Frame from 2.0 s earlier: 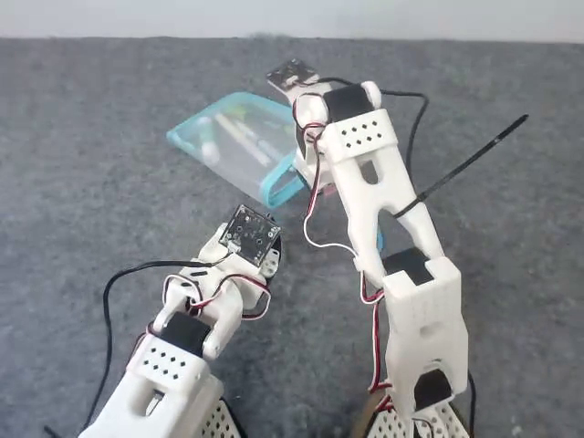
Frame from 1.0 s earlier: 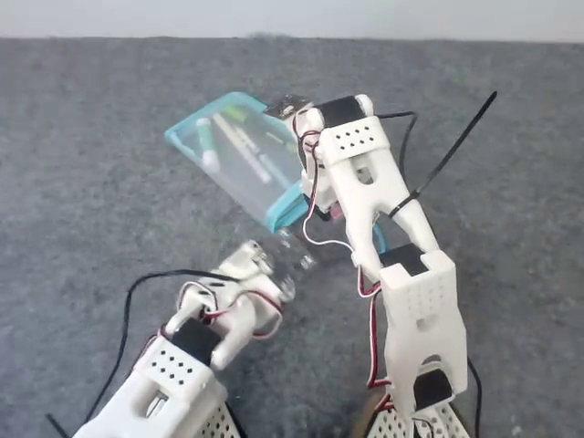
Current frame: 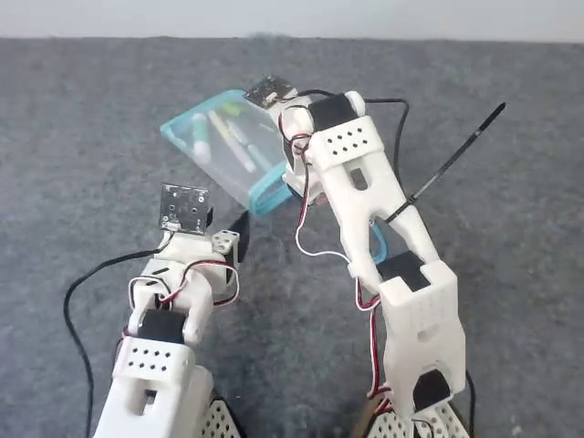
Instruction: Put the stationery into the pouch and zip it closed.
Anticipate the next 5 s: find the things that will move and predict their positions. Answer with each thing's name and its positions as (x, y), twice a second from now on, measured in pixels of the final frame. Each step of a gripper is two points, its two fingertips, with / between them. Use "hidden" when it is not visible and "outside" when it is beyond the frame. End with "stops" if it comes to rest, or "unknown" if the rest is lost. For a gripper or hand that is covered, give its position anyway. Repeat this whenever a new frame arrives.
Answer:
mesh pouch with blue trim: (243, 149) (234, 146) (233, 151) (235, 151) (235, 151) (235, 151) (235, 151) (244, 151) (254, 153) (255, 160) (257, 166)
small pink stationery case: hidden hidden hidden (333, 243) (336, 260) (337, 266) stops
left gripper: (212, 207)/(248, 210) (207, 186)/(252, 189) (202, 178)/(241, 178) (182, 176)/(222, 174) (176, 179)/(215, 176) (173, 180)/(212, 177) (177, 180)/(216, 178) (181, 180)/(220, 178) (181, 187)/(226, 188) (178, 197)/(234, 202) (176, 199)/(234, 201)
right gripper: (287, 162)/(298, 155) (274, 162)/(285, 156) (275, 164)/(286, 158) (305, 218)/(316, 212) (312, 213)/(324, 206) (314, 188)/(330, 180) (321, 173)/(334, 167) (336, 161)/(345, 157) (336, 149)/(344, 145) (320, 153)/(327, 149) (323, 162)/(330, 158)

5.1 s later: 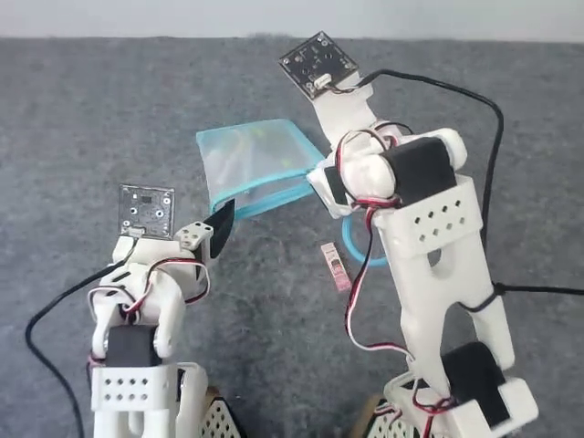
mesh pouch with blue trim: (259, 167) (258, 172) (247, 173) (239, 173) stops
small pink stationery case: (337, 266) (337, 266) (337, 266) (337, 266) hidden hidden hidden hidden hidden (367, 253) (367, 253)
left gripper: (176, 198)/(235, 199) (181, 197)/(231, 202) (183, 195)/(206, 200) (175, 190)/(185, 194) (173, 187)/(180, 192) stops
right gripper: (325, 162)/(332, 158) (324, 181)/(331, 176) (323, 195)/(330, 191) (328, 205)/(337, 199) (325, 221)/(337, 214) (318, 240)/(334, 230) (312, 259)/(332, 247) (319, 257)/(338, 246) (330, 250)/(346, 241) (358, 234)/(369, 228) (381, 207)/(390, 203)

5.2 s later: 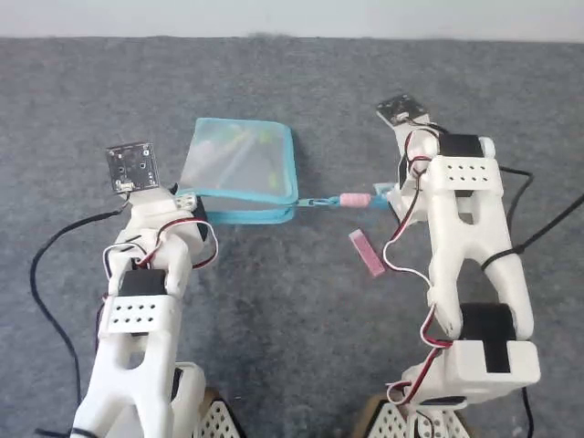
mesh pouch with blue trim: (239, 171) (237, 171) (235, 171) (235, 171) (235, 172) (235, 172) (235, 172) (235, 172) (250, 174) (273, 178) (285, 181)
small pink stationery case: (367, 253) (367, 253) (367, 253) hidden hidden hidden hidden hidden (372, 253) (344, 248) (317, 247)
left gripper: (175, 184)/(182, 190) (173, 184)/(180, 189) (172, 183)/(179, 189) (172, 183)/(179, 189) (172, 183)/(179, 189) (172, 183)/(179, 189) (172, 183)/(179, 189) (172, 183)/(179, 189) (189, 190)/(196, 195) (214, 194)/(220, 199) (228, 198)/(234, 204)
right gripper: (389, 196)/(397, 193) (382, 189)/(390, 186) (374, 195)/(384, 191) (365, 221)/(377, 215) (356, 246)/(371, 238) (354, 246)/(374, 237) (355, 248)/(372, 239) (356, 247)/(371, 238) (362, 247)/(376, 238) (334, 246)/(347, 235) (303, 233)/(315, 221)

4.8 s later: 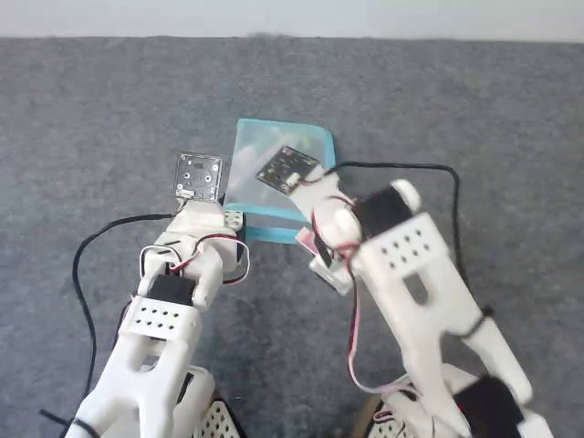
mesh pouch with blue trim: (281, 181) (291, 183) (294, 178) (298, 182) (303, 187) stops
small pink stationery case: (317, 247) hidden hidden hidden (319, 172) stops
left gripper: (223, 196)/(229, 202) (235, 202)/(241, 207) (250, 209)/(255, 214) (248, 209)/(253, 214) (245, 208)/(251, 214) (238, 206)/(244, 211) (230, 203)/(235, 208) stops
right gripper: (308, 247)/(319, 235) (297, 211)/(309, 202) (308, 190)/(322, 182) (327, 186)/(341, 177) (345, 181)/(359, 173) (344, 213)/(359, 204) (332, 260)/(350, 249) (330, 266)/(352, 250) (332, 264)/(352, 249) (331, 260)/(346, 249) (334, 257)/(344, 249)

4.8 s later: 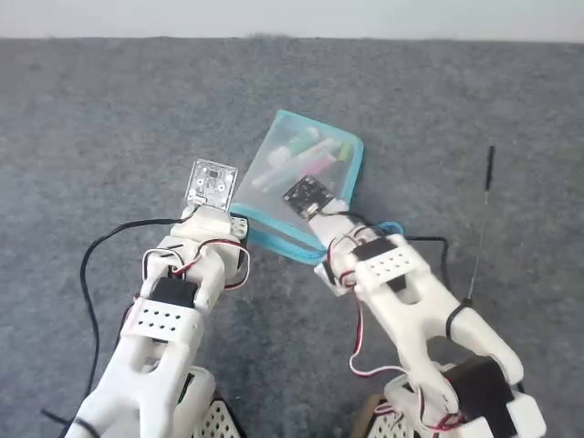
mesh pouch with blue trim: (297, 187) (304, 188) (272, 177) (252, 170) (255, 169) (259, 168) (284, 177) (309, 188) stops
small pink stationery case: (317, 168) (321, 168) (288, 155) (265, 147) (267, 144) (269, 140) (302, 152) (337, 167) (339, 168) stops
left gripper: (230, 203)/(235, 208) (240, 205)/(245, 211) (209, 200)/(216, 205) (190, 195)/(197, 200) (195, 196)/(201, 200) (200, 196)/(207, 201) (216, 198)/(222, 203) (231, 201)/(236, 206) (234, 201)/(239, 207) stops
right gripper: (329, 256)/(340, 248) (341, 257)/(350, 250) (326, 266)/(337, 257) (314, 244)/(327, 236) (311, 230)/(323, 222) (316, 220)/(325, 213) (294, 241)/(302, 234) (276, 265)/(290, 250) (292, 264)/(321, 233) (308, 263)/(351, 216) (296, 245)/(342, 202)

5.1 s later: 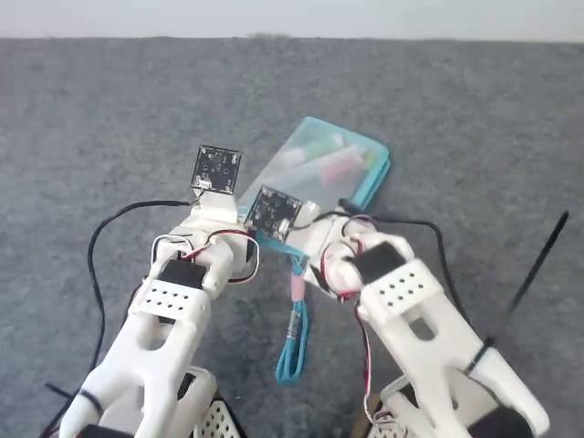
mesh pouch with blue trim: (313, 189) (306, 181) (298, 176) (305, 171) (301, 180) (301, 186) (305, 183) (316, 177) (327, 171) (345, 173) (372, 187)
small pink stationery case: (341, 168) (335, 168) (329, 168) hidden hidden hidden hidden hidden hidden hidden (412, 166)
left gripper: (236, 202)/(242, 207) (233, 197)/(239, 203) (178, 185)/(213, 185) (236, 214)/(277, 223) (250, 215)/(287, 228) (256, 216)/(282, 228) (250, 215)/(259, 221) (239, 209)/(247, 215) (227, 203)/(236, 210) (220, 202)/(236, 207) (219, 206)/(254, 210)
right gripper: (295, 242)/(340, 201) (301, 215)/(320, 199) (304, 209)/(313, 201) (310, 185)/(318, 178) (303, 202)/(312, 194) (302, 213)/(310, 206) (310, 214)/(318, 207) (327, 208)/(336, 201) (345, 202)/(353, 196) (355, 201)/(367, 194) (355, 207)/(377, 197)

